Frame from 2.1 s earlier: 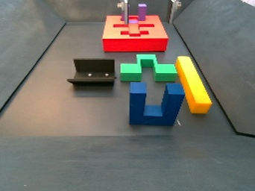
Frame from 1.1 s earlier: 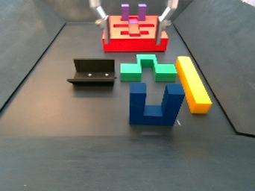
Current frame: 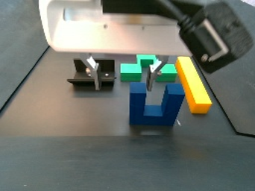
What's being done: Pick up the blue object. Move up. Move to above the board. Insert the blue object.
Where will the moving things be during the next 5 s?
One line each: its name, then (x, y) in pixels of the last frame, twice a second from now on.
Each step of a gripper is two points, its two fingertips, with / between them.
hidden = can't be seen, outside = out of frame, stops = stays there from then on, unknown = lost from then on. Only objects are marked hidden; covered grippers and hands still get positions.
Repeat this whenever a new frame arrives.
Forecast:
blue U-shaped block: (155, 104) (155, 104) (155, 104) (155, 104) (155, 104) (155, 104) (155, 104) (154, 104) (158, 104) (159, 102) (159, 89)
gripper: (99, 85)/(145, 87) (100, 85)/(144, 87) (114, 83)/(157, 85) (106, 88)/(149, 90) (109, 88)/(151, 90) (111, 92)/(152, 94) (113, 95)/(153, 97) (125, 96)/(143, 96) (128, 94)/(147, 95) (128, 93)/(146, 93) (128, 80)/(148, 80)

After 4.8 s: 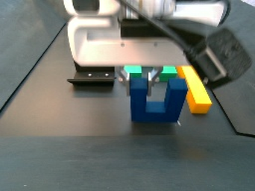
blue U-shaped block: (157, 100) (162, 72) (178, 18) (165, 1) hidden hidden hidden hidden (130, 0) (130, 8) (131, 16)
gripper: (127, 91)/(146, 92) (126, 63)/(149, 64) outside outside outside outside outside outside outside outside (113, 7)/(124, 7)

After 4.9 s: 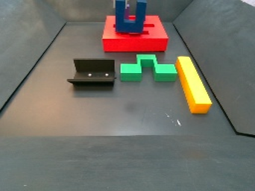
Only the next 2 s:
blue U-shaped block: (130, 16) (133, 17) (136, 19) (136, 24) (135, 30)
gripper: (114, 6)/(125, 7) (116, 7)/(127, 8) (119, 9)/(130, 10) (120, 14)/(131, 15) (120, 22)/(130, 23)

